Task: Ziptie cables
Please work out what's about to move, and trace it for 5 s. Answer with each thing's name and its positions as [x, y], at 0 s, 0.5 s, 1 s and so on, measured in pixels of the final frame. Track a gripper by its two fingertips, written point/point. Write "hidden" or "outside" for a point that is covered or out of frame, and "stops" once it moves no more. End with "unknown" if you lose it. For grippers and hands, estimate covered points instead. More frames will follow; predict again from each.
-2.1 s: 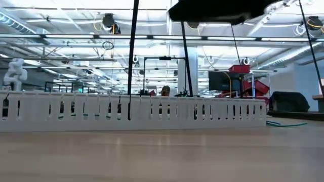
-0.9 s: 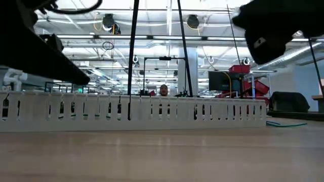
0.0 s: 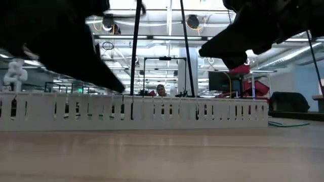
white slotted cable duct: [135, 112] [135, 112] [136, 112] [138, 113] [167, 115] stops
black zip tie: [134, 60] [134, 60] [134, 60] [135, 60] [178, 58] [173, 58] [173, 58] [174, 58] [176, 58] [167, 60] [162, 61]
black zip tie: [189, 60] [189, 60] [192, 60] [195, 60] [220, 61] [246, 63] [228, 62] [238, 62] [229, 62] [222, 62] [215, 63]
bundle of red, green and black wires: [146, 116] [146, 116] [148, 116] [150, 116] [168, 119] [169, 119] [169, 119] [169, 119] [169, 119] [169, 119] [170, 114]
left gripper: [121, 92]/[124, 88] [119, 113]/[124, 108] [117, 116]/[120, 111] [114, 119]/[117, 114] [153, 121]/[155, 115] [153, 122]/[156, 116] stops
right gripper: [200, 54]/[202, 49] [191, 58]/[192, 52] [180, 62]/[188, 49] [169, 67]/[184, 47] [167, 108]/[165, 98] [175, 68]/[174, 55] [161, 82]/[160, 73] [187, 89]/[183, 78] [177, 98]/[173, 88] [160, 89]/[157, 82] [154, 91]/[151, 86]

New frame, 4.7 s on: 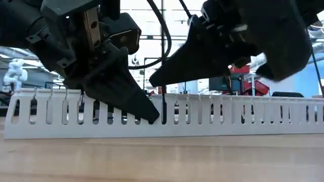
white slotted cable duct: [167, 114] [169, 114] [170, 114] stops
black zip tie: [164, 61] [161, 61] [159, 63] [162, 68] [168, 69] [168, 67] [163, 66] [168, 65] [166, 71] [163, 76] [161, 120]
black zip tie: [219, 62] [213, 64] [207, 66] [201, 67] [213, 67] [231, 65] [226, 64] [230, 62] [226, 63] [223, 63] [227, 63]
bundle of red, green and black wires: [169, 118] [170, 112] [171, 105] [171, 100] [172, 101] [173, 106] [174, 107] [174, 107] stops
right gripper: [153, 85]/[150, 79] [154, 96]/[151, 90] [157, 107]/[153, 101] [164, 124]/[160, 117] [167, 112]/[163, 105] [159, 81]/[155, 76] [153, 78]/[150, 73] [159, 75]/[156, 71] [159, 96]/[157, 91] [158, 117]/[157, 111] [169, 90]/[172, 83]

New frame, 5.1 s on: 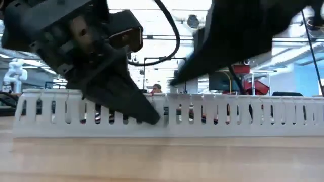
white slotted cable duct: [171, 115] [161, 116] [161, 120] [160, 121] [157, 120] [152, 120] [156, 115] [160, 109] [165, 104] [166, 109] [168, 115]
black zip tie: [161, 129] [79, 114] [36, 123] [36, 124] [33, 123] [28, 125] [34, 118] [40, 111] [46, 105] [47, 108] [49, 112]
black zip tie: [228, 63] [242, 60] [234, 58] [217, 58] [196, 58] [180, 56] [185, 55] [190, 54] [195, 53] [211, 55] [228, 57]
bundle of red, green and black wires: [172, 109] [163, 118] [161, 123] [160, 123] [157, 124] [152, 123] [156, 118] [159, 112] [163, 107] [159, 109] [154, 111]
left gripper: [155, 123]/[158, 117] [105, 114]/[114, 108] [97, 82]/[104, 78] [92, 81]/[99, 77] [66, 107]/[77, 103] [52, 112]/[66, 108] [61, 106]/[74, 102] [71, 99]/[81, 97] [80, 93]/[89, 91] [74, 89]/[82, 87] [68, 85]/[74, 83]
right gripper: [171, 85]/[175, 77] outside outside outside [210, 63]/[207, 58] [209, 59]/[206, 54] [218, 52]/[214, 47] [228, 44]/[223, 40] [237, 36]/[232, 33] [214, 60]/[210, 56] [192, 83]/[188, 78]

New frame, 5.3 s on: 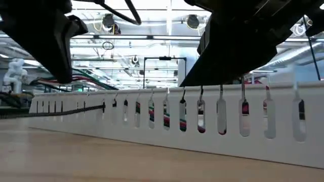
white slotted cable duct: [170, 118] [165, 119] [159, 116] [159, 117] [159, 118] [161, 117] [163, 116] [163, 116] [165, 116] [168, 116] [172, 116]
black zip tie: [51, 114] [53, 117] [56, 118] [56, 120] [56, 122] [60, 121] [68, 132] [68, 134] [66, 136] [65, 130] [65, 123]
black zip tie: [238, 58] [248, 58] [248, 58] [251, 58] [253, 58] [251, 58] [251, 58] [251, 58] [252, 58] [245, 57] [239, 56]
bundle of red, green and black wires: [152, 112] [157, 115] [157, 113] [157, 113] [157, 112] [159, 109] [159, 105] [161, 105] [165, 120] [168, 121] [171, 122]
left gripper: [64, 82]/[70, 80] [78, 108]/[87, 105] [53, 112]/[66, 109] [76, 114]/[91, 110] [99, 115]/[115, 112] [107, 109]/[120, 106] [119, 90]/[125, 88] [105, 103]/[112, 99] [81, 124]/[100, 122] [130, 115]/[145, 112] [179, 106]/[190, 101]
right gripper: [178, 97]/[175, 92] [179, 100]/[176, 95] [177, 98]/[174, 93] [180, 100]/[177, 95] [183, 102]/[180, 97] [193, 102]/[189, 97] [200, 103]/[196, 98] [200, 103]/[196, 98] [199, 103]/[195, 98] [219, 80]/[215, 75] [239, 56]/[235, 52]

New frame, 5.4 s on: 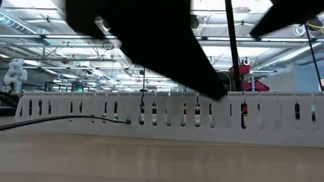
white slotted cable duct: [175, 116] [172, 116] [169, 116] [168, 116] [173, 117] [176, 116] stops
black zip tie: [65, 117] [65, 120] [65, 122] [66, 126] [69, 127] [73, 129] [74, 129] [74, 129] [74, 129] [74, 131] [74, 122]
black zip tie: [234, 56] [234, 57] [233, 57] [235, 58] [245, 58] [240, 58] [238, 60] [241, 63] [247, 60] [261, 61] [257, 63]
bundle of red, green and black wires: [174, 123] [171, 123] [168, 123] [168, 123] [173, 123] [176, 122] [176, 122] [176, 122] [176, 122] [176, 119] [176, 116]
left gripper: [218, 99]/[225, 93] [227, 108]/[233, 102] [236, 117]/[240, 111] [247, 124]/[250, 118] [254, 124]/[257, 118] [252, 124]/[255, 117] stops
right gripper: [254, 37]/[251, 33] [246, 55]/[243, 50] [239, 74]/[235, 67] [234, 87]/[230, 79] [244, 48]/[240, 42] [242, 65]/[237, 58] [240, 72]/[235, 63] [245, 71]/[239, 62] [238, 73]/[233, 66] [256, 82]/[249, 75] [252, 119]/[247, 109]

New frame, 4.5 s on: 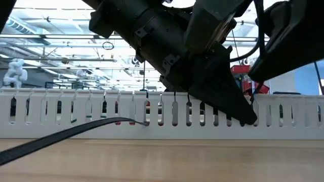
white slotted cable duct: [176, 115] [176, 115] [178, 115] [176, 115] [176, 114] [173, 114] [165, 114] [157, 114] [124, 112] [107, 101] [105, 112]
black zip tie: [74, 131] [74, 122] [76, 122] [74, 129] [77, 131] [73, 128] [64, 122] [56, 117] [96, 136] [122, 143] [137, 141]
black zip tie: [261, 61] [257, 63] [258, 63] [253, 61] [263, 62] [262, 63] [249, 62] [236, 61] [206, 89] [188, 109] [186, 104]
bundle of red, green and black wires: [176, 119] [176, 116] [178, 115] [176, 118] [176, 120] [173, 120] [165, 120] [157, 120] [130, 117] [115, 105] [114, 115]
left gripper: [251, 123]/[254, 117] [251, 123]/[254, 117] [250, 122]/[253, 116] [244, 122]/[247, 116] [247, 127]/[248, 119] [227, 125]/[228, 117] [187, 117]/[192, 111] [147, 109]/[156, 105] [119, 107]/[139, 105] [144, 58]/[146, 56] [91, 103]/[96, 99]
right gripper: [256, 82]/[249, 75] [252, 119]/[247, 109] [252, 113]/[247, 104] [248, 101]/[243, 94] [282, 107]/[271, 98] [299, 111]/[285, 101] [286, 105]/[277, 98] [273, 100]/[268, 94] [255, 74]/[250, 70] [252, 37]/[247, 33] [218, 63]/[215, 60]

